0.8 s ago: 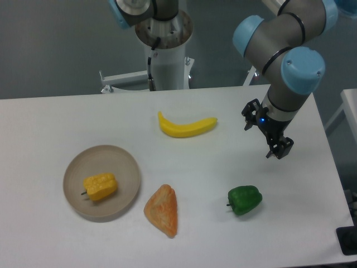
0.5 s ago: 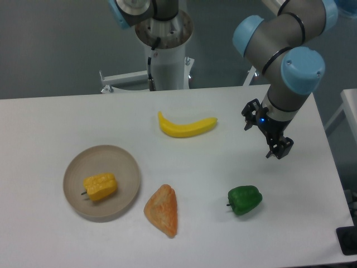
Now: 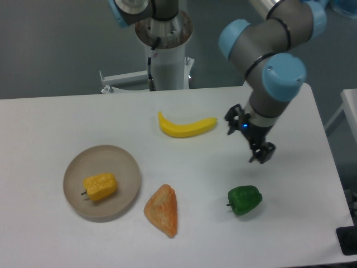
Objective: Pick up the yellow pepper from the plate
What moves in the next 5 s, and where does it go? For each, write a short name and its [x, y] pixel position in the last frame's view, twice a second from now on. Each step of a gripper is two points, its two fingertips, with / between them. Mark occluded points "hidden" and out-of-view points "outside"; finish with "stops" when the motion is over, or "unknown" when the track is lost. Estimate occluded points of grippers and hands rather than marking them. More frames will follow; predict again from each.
yellow bell pepper: [100, 187] [100, 187] [100, 187] [100, 187] [100, 187] [100, 188] [100, 188] [130, 178] [186, 160] [225, 149] [239, 144]
gripper: [253, 159]/[232, 134] [200, 166]/[179, 142] [163, 172]/[143, 149] [135, 185]/[114, 163] [108, 188]/[91, 165] [105, 197]/[89, 175] [103, 195]/[96, 185] [129, 185]/[122, 178] [200, 159]/[193, 154] [241, 150]/[234, 145] [253, 147]/[247, 140]

